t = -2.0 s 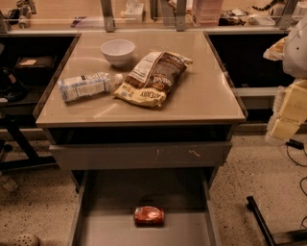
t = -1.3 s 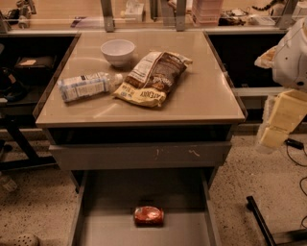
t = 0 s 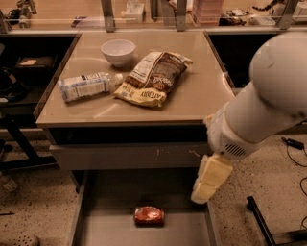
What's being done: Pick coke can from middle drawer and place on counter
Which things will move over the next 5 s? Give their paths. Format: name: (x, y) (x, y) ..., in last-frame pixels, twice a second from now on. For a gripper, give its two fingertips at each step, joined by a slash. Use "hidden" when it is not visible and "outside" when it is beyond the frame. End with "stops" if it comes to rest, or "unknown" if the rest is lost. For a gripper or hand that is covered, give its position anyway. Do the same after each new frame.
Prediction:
robot gripper with yellow fingers: (198, 200)/(205, 121) (186, 214)/(195, 138) (177, 225)/(187, 151) (164, 236)/(175, 171) (155, 240)/(167, 180) (148, 239)/(161, 184) (138, 236)/(151, 190) (137, 242)/(150, 197) (138, 244)/(151, 204) (137, 244)/(150, 203) (136, 244)/(149, 201)

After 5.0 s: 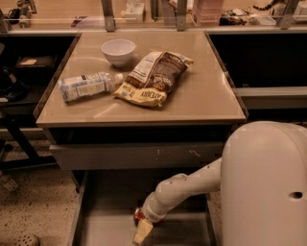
red coke can: (149, 216) (148, 217) (146, 220) (148, 216) (153, 208) (157, 200) (162, 196) (179, 178) (187, 164) (191, 154) (195, 132)
robot gripper with yellow fingers: (136, 244)/(149, 201) (138, 236)/(147, 208) (141, 229)/(146, 214) (143, 226)/(149, 210) (147, 218)/(153, 201) (152, 210)/(158, 193) (157, 206)/(163, 188) (173, 188)/(179, 169) (181, 176)/(187, 156) (184, 166)/(191, 144) (188, 144)/(195, 123)

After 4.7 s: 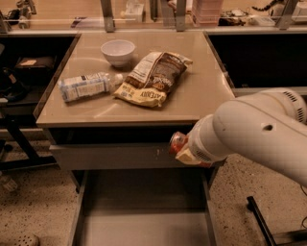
red coke can: (192, 150) (196, 123) (201, 96) (201, 79) (196, 81) (197, 86) (198, 89) (198, 90) (199, 91) (201, 89) (201, 89)
robot gripper with yellow fingers: (186, 162)/(192, 141) (189, 135)/(196, 115) (193, 108)/(200, 89) (194, 90)/(201, 72) (189, 91)/(196, 74) (190, 96)/(198, 79) (190, 98)/(198, 82) (189, 100)/(198, 81) (187, 103)/(199, 79) (183, 109)/(199, 66) (185, 103)/(200, 59)

